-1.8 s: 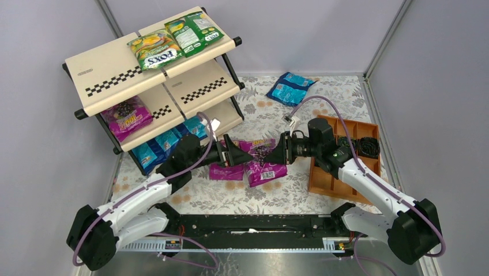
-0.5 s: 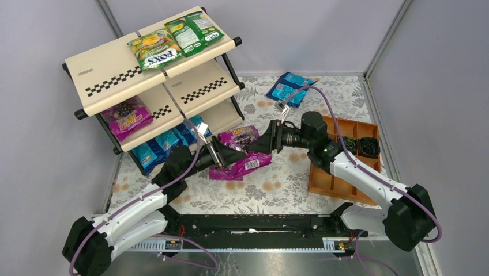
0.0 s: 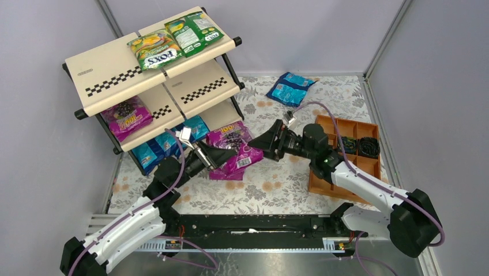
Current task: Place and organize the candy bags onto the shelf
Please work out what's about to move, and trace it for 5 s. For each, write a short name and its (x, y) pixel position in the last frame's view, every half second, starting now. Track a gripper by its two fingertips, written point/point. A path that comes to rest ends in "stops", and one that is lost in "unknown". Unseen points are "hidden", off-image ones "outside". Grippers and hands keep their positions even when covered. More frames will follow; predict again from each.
purple candy bag: (235, 147) (230, 140) (229, 140) (226, 139) (211, 119) (201, 114) (199, 111) (194, 102) (183, 93) (167, 93) (162, 94)
robot's left gripper: (233, 151)/(235, 149) (230, 143)/(232, 141) (230, 143)/(231, 141) (220, 145)/(227, 141) (166, 142)/(179, 136) (141, 145)/(158, 139) (136, 143)/(154, 139) (135, 144)/(152, 140) (131, 144)/(147, 141) stops
robot's right gripper: (248, 144)/(254, 151) (238, 146)/(241, 156) (236, 140)/(237, 148) (234, 139)/(235, 145) (216, 118)/(217, 122) (203, 111)/(205, 115) (199, 107)/(203, 111) (196, 100)/(199, 103) (181, 87)/(185, 91) (167, 89)/(172, 92) (157, 92)/(164, 95)

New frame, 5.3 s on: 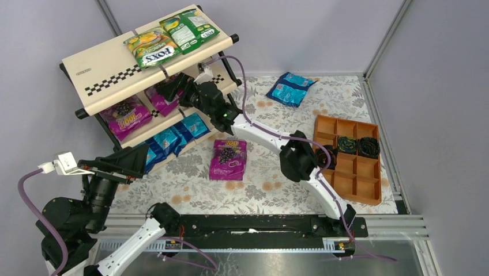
purple candy bag: (228, 159) (228, 159) (228, 159) (228, 159) (228, 159) (228, 159) (228, 159) (229, 159) (234, 158) (239, 156) (235, 155)
robot's left gripper: (132, 145)/(147, 142) (136, 145)/(152, 142) (140, 145)/(156, 142) (140, 145)/(156, 142) (141, 145)/(158, 142) (151, 147)/(168, 142) (182, 152)/(198, 147) (194, 152)/(210, 147) (198, 151)/(214, 147) (230, 162)/(246, 162) (248, 170)/(259, 177)
robot's right gripper: (158, 89)/(174, 93) (167, 93)/(185, 97) (175, 95)/(193, 98) (170, 101)/(182, 98) (174, 100)/(193, 97) (219, 136)/(238, 130) (234, 171)/(250, 171) (232, 172)/(249, 172) (253, 160)/(264, 160) (264, 157)/(284, 156) (275, 159)/(294, 161)

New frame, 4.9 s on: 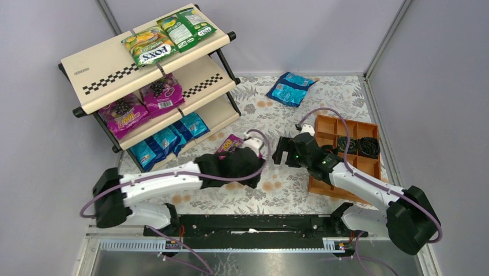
purple candy bag: (235, 155) (235, 155) (235, 155) (235, 154) (236, 156) (240, 159) (242, 161) (243, 162) (246, 161) (241, 145) (225, 114)
robot's left gripper: (245, 172)/(259, 178) (242, 168)/(250, 174) (243, 168)/(249, 173) (242, 167)/(247, 171) (241, 168)/(241, 168) (247, 167)/(247, 167) (250, 170)/(250, 170) (252, 170)/(254, 172) (240, 155)/(257, 164) (192, 136)/(211, 143) (179, 139)/(197, 146)
robot's right gripper: (273, 156)/(293, 158) (276, 162)/(294, 165) (272, 162)/(290, 165) (272, 162)/(290, 166) (267, 160)/(283, 166) (258, 145)/(268, 155) (245, 158)/(254, 171) (245, 159)/(251, 169) (247, 160)/(251, 167) (243, 147)/(249, 153) (224, 107)/(229, 112)

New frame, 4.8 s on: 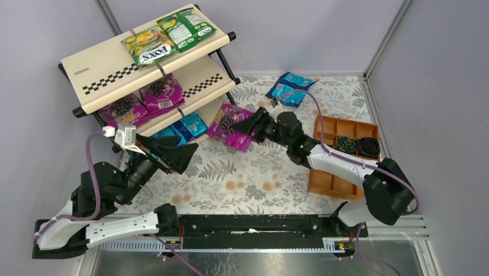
purple candy bag: (231, 127) (216, 98) (206, 80) (198, 74) (198, 73) (201, 75) (203, 77) (202, 76) (200, 76) stops
robot's left gripper: (180, 136)/(198, 143) (179, 141)/(197, 149) (172, 143)/(188, 150) (172, 145)/(186, 151) (176, 147)/(191, 153) (183, 146)/(199, 153) (189, 147)/(206, 154) (189, 147)/(206, 154) (190, 147)/(207, 155) (206, 147)/(225, 156) (217, 147)/(236, 155)
robot's right gripper: (232, 125)/(238, 130) (216, 94)/(222, 99) (206, 79)/(212, 84) (196, 72)/(203, 78) (193, 73)/(207, 83) (202, 81)/(219, 90) (208, 86)/(220, 92) (199, 82)/(210, 87) (211, 98)/(229, 101) (266, 123)/(288, 122) (287, 100)/(305, 107)

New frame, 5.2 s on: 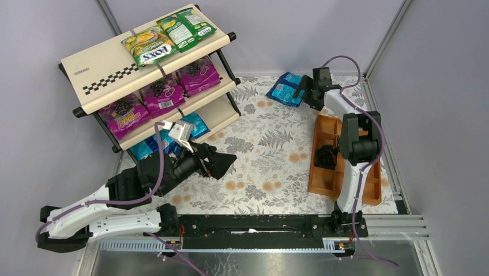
blue candy bag: (290, 89) (290, 89) (290, 89) (290, 89) (288, 90) (280, 107) (270, 126) (261, 146) stops
robot's left gripper: (218, 148)/(237, 155) (216, 148)/(235, 156) (219, 149)/(238, 156) (221, 150)/(241, 157) (215, 149)/(232, 156) (224, 152)/(243, 159) (239, 156)/(259, 165) (248, 166)/(268, 175) (256, 169)/(269, 177) (262, 166)/(269, 171) (263, 166)/(267, 169)
robot's right gripper: (293, 98)/(309, 106) (291, 102)/(301, 108) (295, 110)/(296, 111) (290, 97)/(302, 103) (293, 104)/(293, 104) (283, 126)/(283, 126) (258, 169)/(261, 170) (283, 144)/(303, 146) (296, 147)/(315, 152) (294, 152)/(312, 158) (291, 150)/(308, 158)

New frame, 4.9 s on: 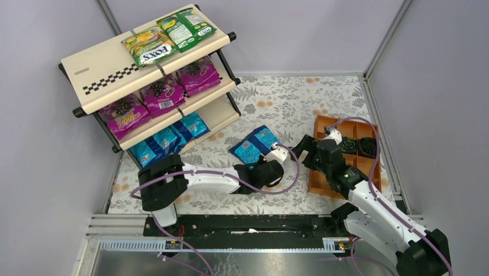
blue candy bag: (259, 149) (259, 149) (258, 150) (258, 152) (258, 154) (258, 156) (257, 156) (249, 138) (234, 123) (222, 112) (214, 107)
robot's left gripper: (263, 167)/(267, 170) (262, 168)/(263, 169) (264, 168)/(264, 168) (267, 170)/(267, 170) (271, 174)/(271, 174) (268, 169)/(276, 175) (246, 147)/(264, 161) (228, 142)/(246, 158) (224, 142)/(242, 158) (221, 144)/(238, 160) (220, 145)/(238, 161)
robot's right gripper: (291, 151)/(308, 158) (290, 141)/(306, 151) (269, 145)/(280, 157) (263, 150)/(272, 162) (256, 155)/(263, 164) (257, 156)/(261, 160) (257, 155)/(260, 159) (249, 135)/(252, 139) (234, 116)/(235, 120) (223, 102)/(223, 106) (214, 98)/(215, 102)

